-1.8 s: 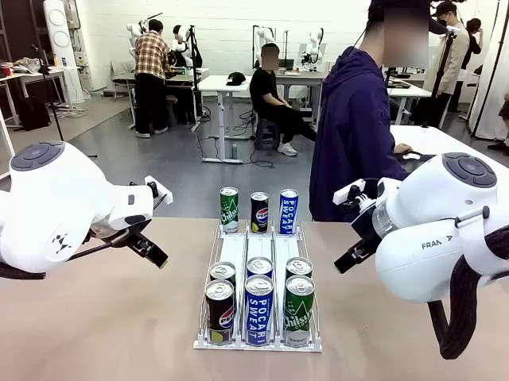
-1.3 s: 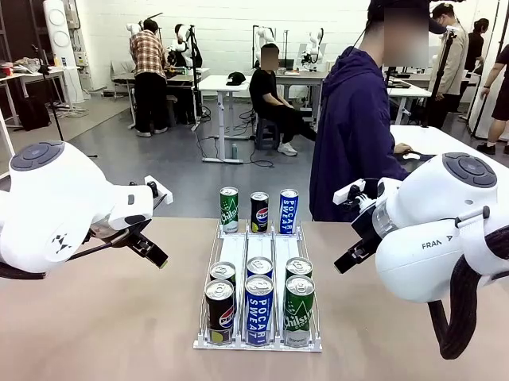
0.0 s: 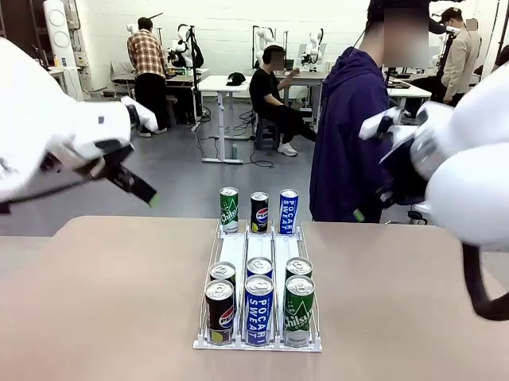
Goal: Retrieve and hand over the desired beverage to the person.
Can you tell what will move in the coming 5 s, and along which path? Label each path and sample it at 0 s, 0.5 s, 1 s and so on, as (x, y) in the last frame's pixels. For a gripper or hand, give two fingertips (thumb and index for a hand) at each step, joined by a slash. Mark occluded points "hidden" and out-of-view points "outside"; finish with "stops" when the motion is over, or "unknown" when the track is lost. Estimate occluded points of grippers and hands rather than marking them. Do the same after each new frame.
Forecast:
black serving tray: hidden hidden (425, 164) (405, 165) (376, 165) (328, 157) (274, 149) (265, 150) (259, 157) (249, 162) (246, 167)
hand on the left: outside outside (437, 174)/(437, 180) (387, 167)/(391, 174) (329, 161)/(329, 168) (275, 150)/(272, 154) (225, 141)/(222, 145) (220, 138)/(215, 144) (206, 143)/(201, 150) (185, 150)/(184, 158) (181, 155)/(179, 163)
hand on the right: outside outside (399, 144)/(408, 144) (403, 146)/(415, 150) (400, 151)/(414, 160) (370, 148)/(376, 158) (330, 146)/(332, 156) (330, 148)/(328, 157) (329, 150)/(330, 160) (320, 152)/(321, 161) (316, 155)/(317, 164)
robot's left gripper: (156, 207)/(129, 188) (144, 172)/(113, 151) (129, 172)/(106, 156) (7, 136)/(5, 137) outside stops
robot's right gripper: (388, 203)/(357, 221) (409, 166)/(374, 186) (431, 158)/(398, 176) outside/(507, 155) outside stops

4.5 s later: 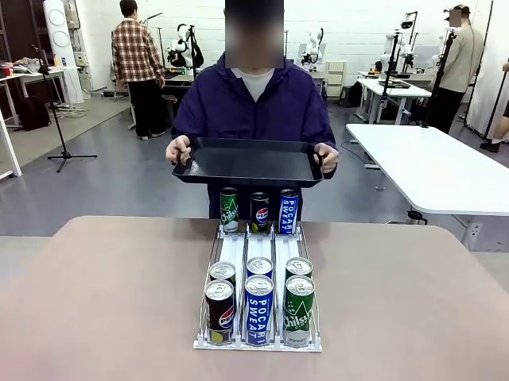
black Pepsi can: (259, 213) (259, 213) (259, 213) (259, 213) (259, 213) (259, 213) (259, 211) (259, 205) (260, 193) (260, 173) (261, 153)
hand on the left: (185, 150)/(184, 158) (181, 155)/(179, 163) (181, 156)/(181, 164) (189, 151)/(190, 158) (194, 152)/(194, 159) (198, 153)/(198, 160) stops
hand on the right: (320, 152)/(321, 161) (316, 155)/(317, 164) (314, 156)/(316, 165) (314, 154)/(318, 160) (299, 155)/(303, 161) (283, 156)/(287, 161) (269, 160)/(273, 165) (260, 174)/(266, 182) (256, 174)/(262, 184) (256, 152)/(264, 163) (257, 130)/(265, 141)

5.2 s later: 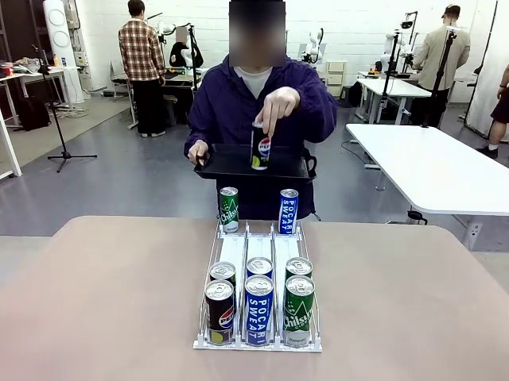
black serving tray: (255, 162) (255, 163) (254, 164) (256, 164) (254, 161) (254, 163) (255, 163) (262, 160) (266, 159) stops
black Pepsi can: (261, 145) (260, 194) (260, 213) stops
hand on the right: (257, 121)/(266, 133) (254, 172)/(263, 183) (254, 192)/(264, 205) (289, 148)/(299, 160) (311, 155)/(312, 163) (309, 156)/(311, 164) (311, 155)/(313, 164) (317, 150)/(318, 161) (320, 148)/(321, 160) stops
robot's left gripper: outside outside outside outside outside (33, 151)/(26, 150) (162, 240)/(124, 222) (214, 259)/(168, 249) (217, 261)/(170, 250) (216, 260)/(169, 249) (217, 270)/(170, 263)

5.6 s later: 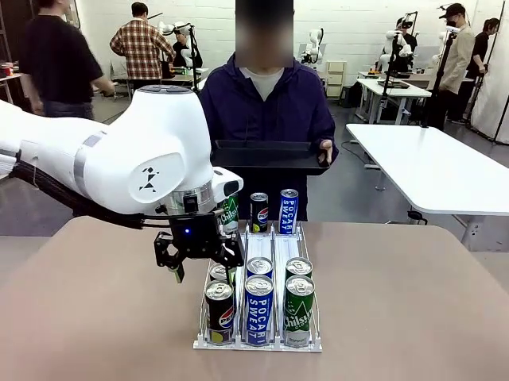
black serving tray: (267, 158) (267, 158) (268, 158) (268, 159) (268, 159) (268, 160) (269, 159) (269, 158) (265, 162) (258, 171) (253, 200)
black Pepsi can: (220, 312) (220, 312) (220, 312) (220, 312) (219, 312) (219, 311) (225, 296) (232, 257) (235, 231) stops
black Pepsi can: (224, 292) (224, 292) (224, 292) (224, 292) (224, 292) (224, 292) (221, 300) (218, 311) stops
hand on the left: outside outside outside outside outside outside outside outside outside (188, 150)/(183, 162) (179, 172)/(177, 195)
hand on the right: (321, 147)/(321, 159) (321, 147)/(321, 159) (322, 147)/(322, 159) (322, 148)/(322, 160) (323, 148)/(323, 161) (323, 148)/(323, 161) (326, 148)/(325, 161) (326, 147)/(325, 161) (325, 148)/(324, 165) (327, 155)/(327, 175) (332, 175)/(333, 204)
robot's left gripper: (230, 281)/(185, 279) (237, 288)/(192, 286) (238, 298)/(194, 295) (231, 301)/(202, 297) (233, 303)/(205, 300) (233, 304)/(205, 301) (237, 294)/(209, 290) (251, 237)/(218, 232) (251, 222)/(218, 219) stops

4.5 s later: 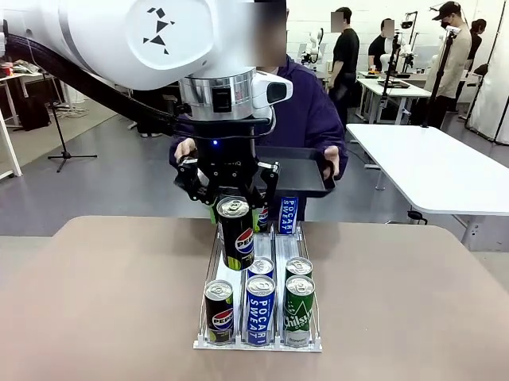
black serving tray: (258, 171) (253, 200) (250, 198) (250, 200) (251, 200) (254, 199) (256, 197) (256, 194) stops
black Pepsi can: (236, 233) (236, 233) (236, 233) (236, 233) (236, 232) (237, 230) (237, 195) (233, 158) (235, 162) (235, 164) (227, 164)
hand on the left: (188, 150)/(183, 162) (179, 172)/(177, 195) (177, 171)/(173, 195) (178, 175)/(172, 198) (179, 176)/(172, 199) (181, 172)/(176, 196) (186, 173)/(178, 195) (184, 170)/(180, 192) stops
hand on the right: (327, 155)/(327, 175) (332, 175)/(333, 204) (330, 172)/(330, 201) (328, 174)/(328, 202) (328, 175)/(329, 203) (331, 175)/(333, 202) (334, 176)/(336, 202) (337, 175)/(337, 200) stops
robot's left gripper: (252, 224)/(219, 220) (252, 224)/(219, 220) (252, 224)/(219, 220) (252, 224)/(219, 220) (252, 224)/(219, 220) (252, 224)/(219, 220) (250, 180)/(218, 178) (249, 149)/(222, 147) (246, 153)/(222, 152) (249, 156)/(225, 154) (241, 156)/(217, 155)

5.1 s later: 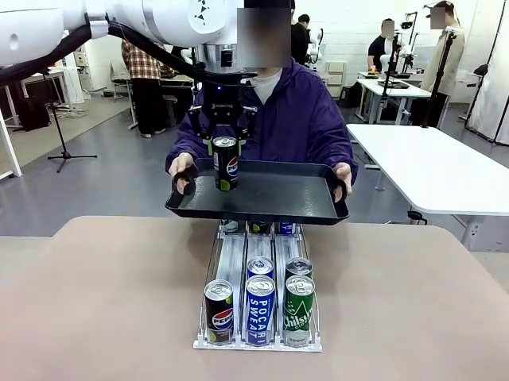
black serving tray: (258, 191) (258, 193) (258, 194) (258, 187) (259, 168) (262, 156) (265, 162) stops
black Pepsi can: (225, 164) (221, 170) (219, 173) (220, 167) (224, 149) (232, 138) (236, 147) stops
hand on the left: (182, 168)/(181, 190) (183, 169)/(182, 191) (184, 170)/(182, 191) (185, 164)/(184, 184) (187, 149)/(188, 164) (199, 140)/(198, 151) (215, 146)/(209, 159) (215, 150)/(208, 164) stops
hand on the right: (339, 173)/(338, 196) (338, 174)/(337, 198) (338, 175)/(337, 199) (337, 170)/(336, 192) (330, 154)/(331, 174) (324, 145)/(327, 162) (324, 151)/(325, 167) (319, 155)/(321, 170) stops
robot's left gripper: (238, 155)/(214, 155) (231, 163)/(208, 163) (236, 161)/(204, 160) (239, 157)/(202, 156) (230, 143)/(190, 138) (187, 164)/(142, 158) (189, 165)/(144, 159) (190, 165)/(145, 159) (190, 164)/(146, 159) (137, 164)/(105, 165) (103, 160)/(80, 170)

